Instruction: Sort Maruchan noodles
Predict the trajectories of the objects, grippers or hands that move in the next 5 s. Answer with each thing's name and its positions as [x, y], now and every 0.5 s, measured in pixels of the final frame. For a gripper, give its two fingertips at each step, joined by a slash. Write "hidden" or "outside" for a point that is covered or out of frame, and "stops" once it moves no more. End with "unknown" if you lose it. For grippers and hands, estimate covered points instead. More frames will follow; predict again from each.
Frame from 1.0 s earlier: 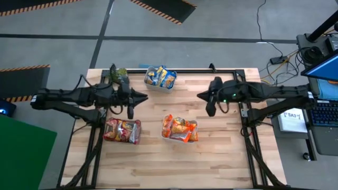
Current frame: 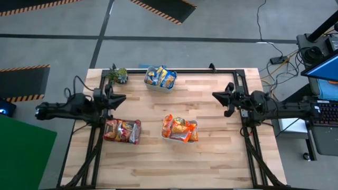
robot's left gripper: [127, 97]/[127, 98] [127, 99]/[127, 101] [132, 104]/[132, 105] stops
robot's right gripper: [211, 94]/[211, 94] [216, 97]/[216, 97] [214, 100]/[214, 100] [212, 105]/[212, 105] stops

